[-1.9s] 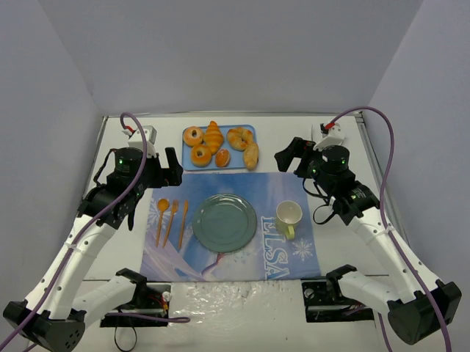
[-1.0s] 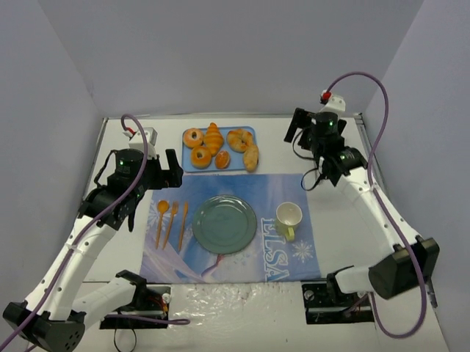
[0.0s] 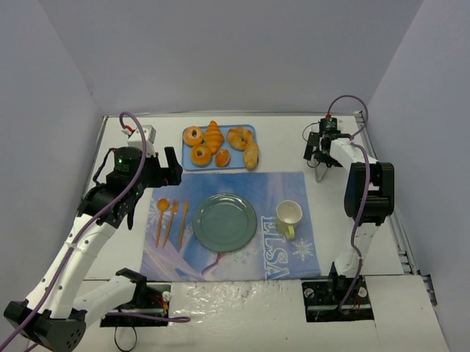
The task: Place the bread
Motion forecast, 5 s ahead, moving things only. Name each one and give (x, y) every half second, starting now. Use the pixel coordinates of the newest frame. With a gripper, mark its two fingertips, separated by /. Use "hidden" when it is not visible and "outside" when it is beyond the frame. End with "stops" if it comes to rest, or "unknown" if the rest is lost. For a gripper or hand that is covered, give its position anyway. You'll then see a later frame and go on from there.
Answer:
metal tongs: (323, 153) (323, 153) (325, 153) (327, 153) (323, 157) (322, 158) (322, 158) (321, 151) (319, 142) (310, 137) (281, 147)
right gripper: (306, 158)/(339, 166) (308, 160)/(342, 168) (310, 156)/(342, 164) (316, 156)/(336, 164) (312, 160)/(334, 168) (308, 161)/(338, 169) (308, 162)/(339, 171) (308, 158)/(335, 166) (308, 152)/(329, 157) (301, 149)/(318, 152) (276, 158)/(292, 156)

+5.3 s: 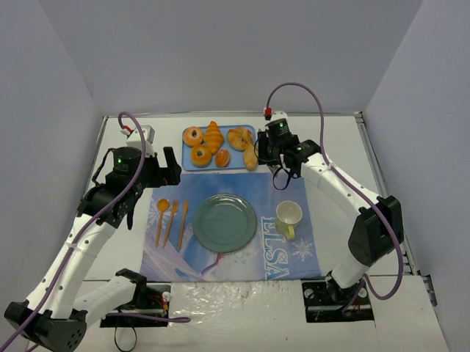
metal tongs: (265, 153) (260, 161) (259, 165) (258, 167) (257, 169) (258, 167) (257, 169) (251, 183) (240, 208) (232, 228) (231, 229)
oblong bread roll: (251, 156) (251, 156) (251, 156) (251, 156) (251, 156) (251, 154) (246, 152) (234, 164) (219, 193) (208, 214) (209, 216)
right gripper: (261, 163)/(277, 158) (256, 173)/(272, 167) (254, 177)/(269, 171) (253, 179)/(268, 173) (252, 181)/(267, 176) (254, 180)/(268, 175) (257, 181)/(269, 175) (253, 194)/(262, 185) (243, 218)/(250, 207) (234, 236)/(240, 224) (231, 238)/(238, 224)

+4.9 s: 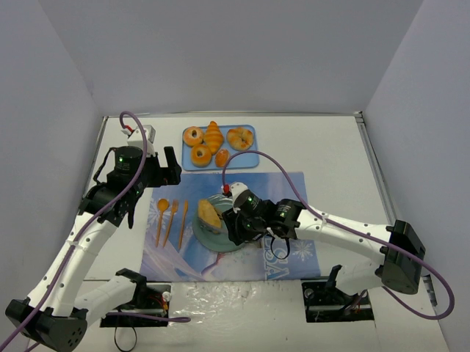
metal tongs: (231, 229) (231, 227) (232, 223) (233, 216) (243, 193) (283, 160) (313, 151) (327, 150) (326, 158) stops
right gripper: (231, 238)/(238, 224) (231, 238)/(239, 221) (232, 234)/(241, 216) (232, 228)/(242, 210) (241, 206)/(254, 191) (278, 173)/(296, 167) (303, 160)/(324, 163) (314, 157)/(337, 167) (312, 158)/(341, 167) (310, 151)/(344, 160) (295, 149)/(335, 158)

